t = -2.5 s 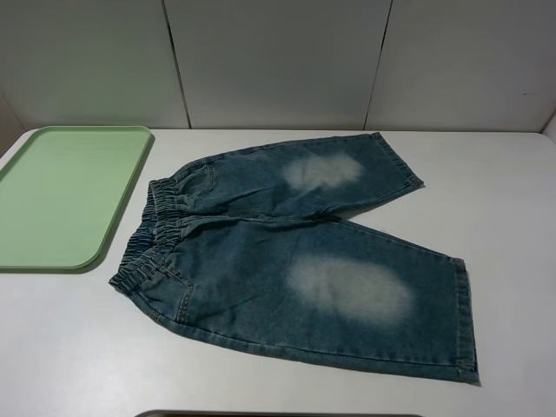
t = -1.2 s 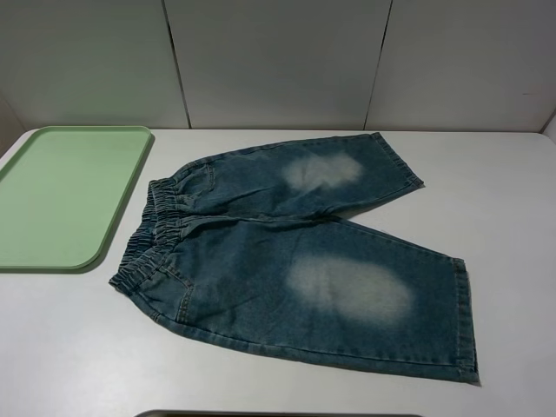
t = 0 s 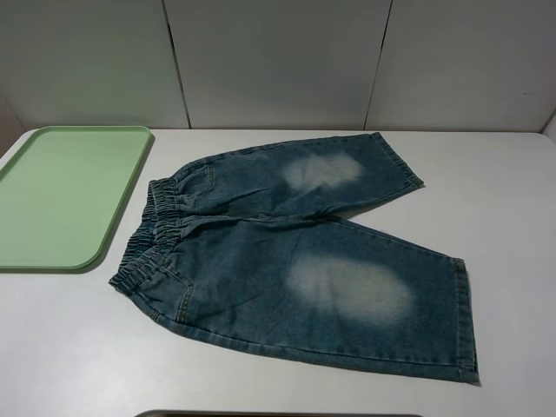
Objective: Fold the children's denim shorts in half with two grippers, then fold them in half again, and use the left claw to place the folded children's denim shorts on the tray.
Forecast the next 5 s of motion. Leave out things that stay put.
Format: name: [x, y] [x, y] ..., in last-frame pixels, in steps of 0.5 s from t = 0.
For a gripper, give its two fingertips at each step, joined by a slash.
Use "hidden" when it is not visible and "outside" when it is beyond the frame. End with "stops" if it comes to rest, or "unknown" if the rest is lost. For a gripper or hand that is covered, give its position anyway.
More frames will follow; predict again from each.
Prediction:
left gripper: outside outside outside outside outside [107, 230]/[83, 320] [122, 236]/[101, 320] [135, 240]/[117, 318] [139, 237]/[122, 313] [143, 233]/[127, 308] [145, 231]/[130, 305]
right gripper: outside outside outside [540, 314]/[554, 241] [526, 329]/[552, 245] [507, 340]/[541, 248] [469, 340]/[495, 253] [437, 344]/[456, 260] [429, 367]/[444, 281] [421, 390]/[433, 301] [420, 393]/[426, 316]

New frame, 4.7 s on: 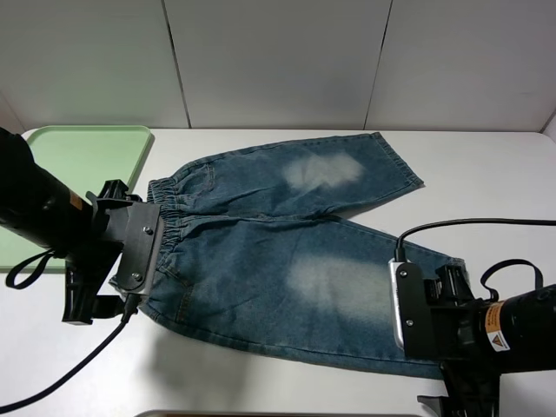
left gripper: [144, 232]/[129, 306] [145, 231]/[131, 304] [145, 230]/[132, 303] [146, 229]/[132, 302] [144, 233]/[129, 307] [148, 241]/[132, 312] [155, 250]/[136, 318] [155, 260]/[139, 317] [145, 271]/[137, 301] [139, 278]/[137, 290] [140, 277]/[138, 287]
right gripper: [418, 399]/[428, 308] [420, 388]/[426, 320] [422, 375]/[424, 332] [423, 363]/[422, 342] [422, 360]/[421, 346] [419, 354]/[418, 344] [414, 348]/[414, 339] [411, 344]/[411, 335] [411, 344]/[411, 335] [409, 337]/[409, 328] [403, 316]/[404, 308]

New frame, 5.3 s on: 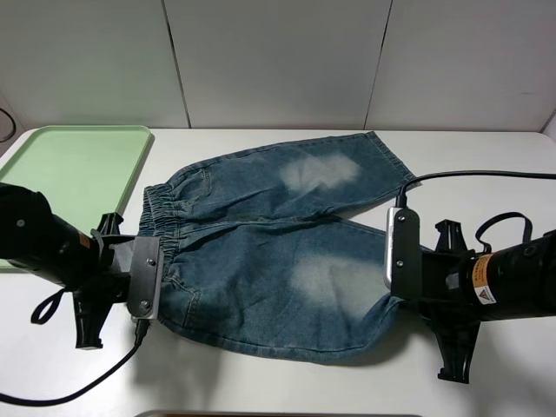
blue denim shorts: [290, 249] [280, 231] [274, 193] [246, 180] [235, 173] [237, 176] [242, 187] [248, 195] stops
left gripper: [140, 277]/[138, 286] [131, 232]/[131, 240] [124, 215]/[124, 223] [91, 181]/[91, 189] [77, 171]/[77, 179] [87, 179]/[87, 187] [93, 173]/[92, 189] [96, 152]/[93, 179] [91, 139]/[88, 165] outside outside
right gripper: [400, 303]/[400, 295] [405, 255]/[407, 247] [430, 142]/[428, 134] [392, 130]/[391, 122] [373, 120]/[372, 111] [378, 120]/[378, 111] [373, 129]/[368, 110] [374, 129]/[359, 100] [390, 117]/[373, 87] [434, 52]/[413, 17] outside

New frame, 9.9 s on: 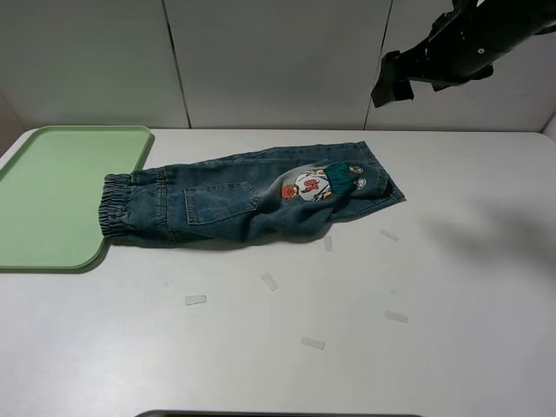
blue denim shorts: [248, 195] [248, 195] [248, 195] [248, 195] [248, 195] [247, 196] [243, 197] [270, 197] [342, 194] [333, 197] [306, 200]
right gripper: [376, 105]/[435, 89] [398, 152]/[447, 142] [396, 170]/[439, 160] [382, 169]/[424, 165] [370, 170]/[411, 172] [352, 176]/[392, 178] [343, 185]/[367, 186] [373, 187]/[382, 187] [444, 172]/[452, 171] [409, 162]/[418, 161] [325, 171]/[333, 169]

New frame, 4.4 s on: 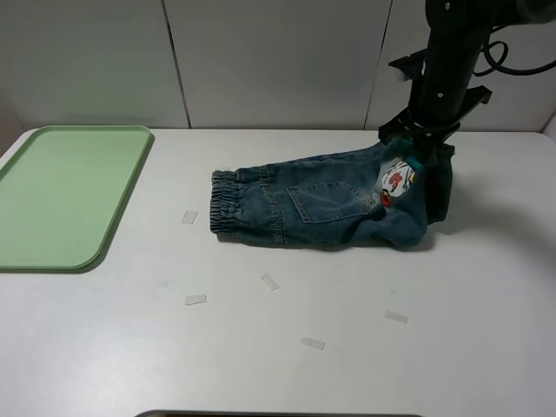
blue denim shorts: [336, 196] [307, 201] [299, 198] [294, 197] stops
right gripper: [420, 161]/[429, 160] [330, 172]/[337, 170] [295, 165]/[304, 163] [268, 164]/[290, 161] [245, 166]/[290, 162] [236, 168]/[293, 160] [271, 157]/[325, 138] [305, 154]/[359, 136] [417, 124]/[490, 108] outside outside

